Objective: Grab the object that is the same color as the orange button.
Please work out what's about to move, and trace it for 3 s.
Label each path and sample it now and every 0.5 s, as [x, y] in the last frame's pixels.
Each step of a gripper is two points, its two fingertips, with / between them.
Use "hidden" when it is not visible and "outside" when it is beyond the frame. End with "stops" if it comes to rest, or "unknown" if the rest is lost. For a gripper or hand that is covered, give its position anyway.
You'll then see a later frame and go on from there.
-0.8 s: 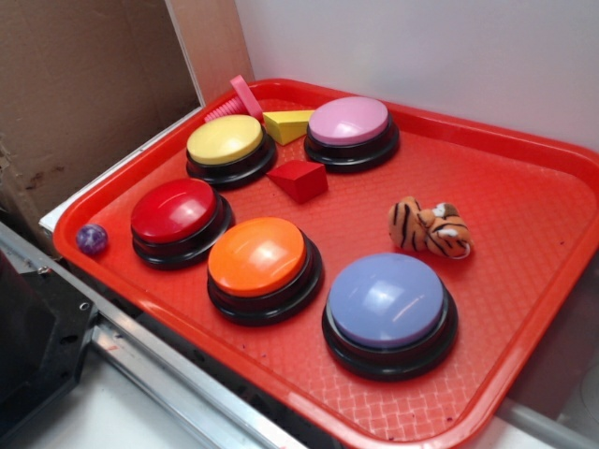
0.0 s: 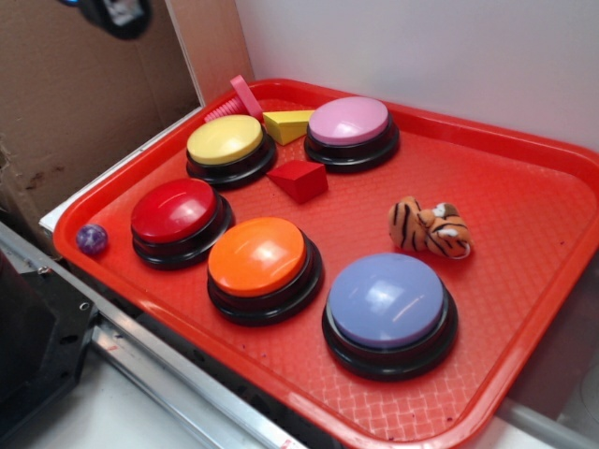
orange plush tiger: [431, 228] [431, 228] [431, 228] [408, 201] [335, 133] [262, 64] [218, 22]
robot's right gripper: [91, 1]/[134, 24] [304, 104]/[342, 145] [412, 184]/[446, 230] [428, 201]/[460, 244] [425, 203]/[450, 234] [329, 109]/[361, 131] [195, 5]/[235, 20]

